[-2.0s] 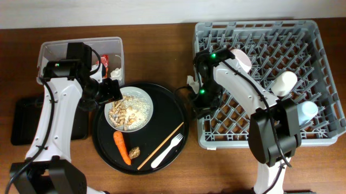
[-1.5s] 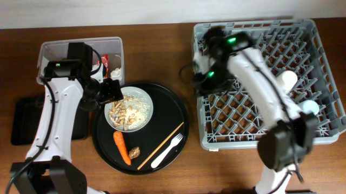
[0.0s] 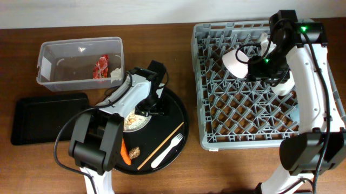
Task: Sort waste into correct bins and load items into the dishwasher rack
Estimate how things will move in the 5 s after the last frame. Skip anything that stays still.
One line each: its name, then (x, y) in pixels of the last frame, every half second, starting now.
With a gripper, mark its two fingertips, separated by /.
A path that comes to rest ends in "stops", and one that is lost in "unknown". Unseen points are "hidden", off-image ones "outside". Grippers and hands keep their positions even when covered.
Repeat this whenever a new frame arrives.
grey plate: (129, 109) (129, 109) (129, 109) (128, 109) (127, 109) (120, 110) (117, 106) (109, 106) (89, 110) (75, 113) (68, 112)
rice and food scraps: (129, 112) (129, 112) (129, 112) (128, 112) (127, 112) (120, 111) (116, 108) (108, 108) (89, 113) (74, 116) (65, 118)
white plastic fork: (167, 151) (167, 151) (167, 151) (166, 151) (166, 151) (170, 144) stops
wooden chopstick: (161, 145) (160, 146) (160, 146) (160, 147) (159, 147) (163, 140) stops
robot's left gripper: (147, 115)/(166, 117) (153, 115)/(172, 118) (151, 117)/(165, 119) (151, 115)/(155, 116) (153, 114)/(153, 114) (142, 117)/(142, 117) (141, 112)/(141, 112) (137, 110)/(137, 110) (110, 108)/(110, 108) (99, 107)/(99, 107) (93, 103)/(93, 103)

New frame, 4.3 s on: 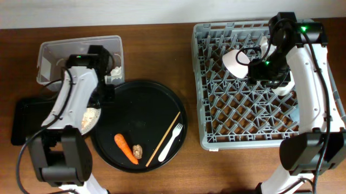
grey plate: (77, 113) (70, 113) (65, 111) (66, 105) (65, 100) (62, 99) (69, 96) (86, 93) (105, 93) (131, 103) (152, 112)
rice and food scraps: (77, 116) (68, 117) (61, 118) stops
robot's left gripper: (101, 108)/(101, 108) (95, 105)/(95, 105) (86, 99)/(86, 99) (81, 93)/(81, 93) (68, 93)/(68, 93) (65, 91)/(65, 91) (63, 91)/(63, 91) (65, 93)/(65, 93) (118, 91)/(118, 91) (167, 108)/(167, 108) (161, 115)/(171, 120)

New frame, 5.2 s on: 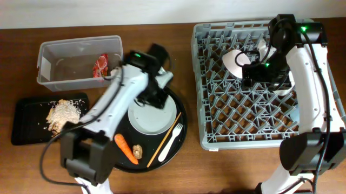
grey plate: (152, 112) (152, 112) (152, 112) (152, 112) (148, 114) (194, 65) hidden (270, 54) stops
robot's left gripper: (151, 103)/(162, 107) (68, 96)/(85, 91) (62, 97)/(78, 91) stops
robot's right gripper: (242, 88)/(267, 89) (184, 93)/(202, 86) (166, 109)/(183, 103) (166, 114)/(179, 111) (169, 112)/(170, 112) (215, 57)/(215, 57) (299, 42)/(299, 42) (294, 60)/(294, 60) (270, 60)/(278, 62) (256, 54)/(274, 57) (296, 57)/(311, 64)

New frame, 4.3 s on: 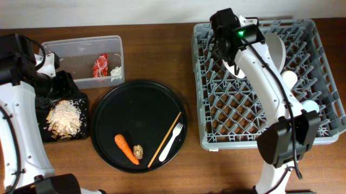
grey plate: (270, 54) (269, 54) (267, 53) (266, 53) (267, 53) (258, 54) (250, 56) stops
robot's left gripper: (62, 98)/(79, 92) (62, 98)/(79, 91) (62, 98)/(79, 92) (62, 98)/(79, 91) (62, 98)/(79, 91) (62, 98)/(79, 91) (62, 98)/(79, 91) (64, 97)/(84, 90) (75, 104)/(95, 98) stops
robot's right gripper: (243, 53)/(261, 54) (297, 58)/(313, 65) (273, 61)/(286, 65) (266, 60)/(279, 63) (294, 46)/(308, 50) (265, 49)/(280, 51) (276, 48)/(295, 52) (247, 70)/(268, 70) (181, 105)/(202, 102) (166, 136)/(181, 137) (167, 135)/(179, 136)

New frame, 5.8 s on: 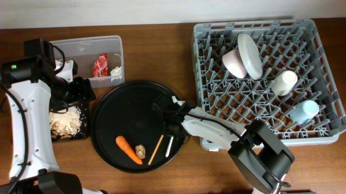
white plastic fork: (172, 137) (182, 117) (212, 108) (208, 114) stops
wooden chopstick: (163, 136) (163, 136) (163, 136) (163, 136) (163, 136) (163, 136) (164, 135) (176, 123) (219, 99) (211, 90) (204, 100)
orange carrot: (128, 150) (128, 150) (128, 150) (128, 150) (128, 150) (130, 153) (139, 163) stops
brown food lump: (141, 151) (141, 151) (141, 151) (141, 151) (141, 151) (143, 153) (151, 160) stops
round black tray: (139, 126) (139, 126) (139, 126) (139, 126) (139, 126) (139, 128) (137, 137) stops
robot's left gripper: (75, 104)/(95, 98) (75, 104)/(95, 98) (75, 104)/(95, 98) (75, 104)/(95, 98) (75, 104)/(95, 98) (75, 104)/(95, 98) (75, 104)/(95, 98) (75, 104)/(95, 98) (80, 103)/(99, 97) (101, 108)/(120, 103) (108, 120)/(134, 113)
robot's right gripper: (174, 130)/(175, 130) (184, 107)/(185, 107) (211, 99)/(211, 99) (199, 85)/(207, 82) (164, 131)/(174, 130) (162, 135)/(170, 135) (164, 133)/(164, 133) (174, 115)/(174, 115) (218, 92)/(219, 92) (210, 87)/(217, 87) (220, 86)/(238, 84)

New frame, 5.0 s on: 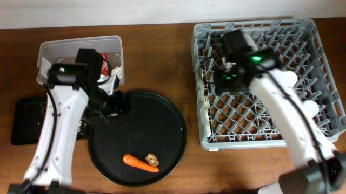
orange carrot: (140, 163) (140, 163) (140, 163) (143, 159) (135, 137) (86, 134) (48, 132) (47, 134) (47, 136) stops
brown food lump: (152, 160) (152, 160) (152, 160) (154, 156) (158, 149) stops
round black tray: (137, 138) (137, 138) (137, 138) (138, 135) (140, 131) stops
robot's left gripper: (108, 120)/(134, 113) (129, 158)/(152, 141) (131, 170)/(148, 150) (135, 160)/(143, 150) (129, 135)/(133, 131) (55, 116)/(58, 110) (36, 136)/(38, 130) (38, 139)/(41, 129) (42, 130)/(49, 115) (131, 124)/(147, 120) (151, 146)/(163, 147)
robot's right gripper: (220, 86)/(238, 84) (241, 84)/(260, 85) (240, 86)/(259, 88) stops

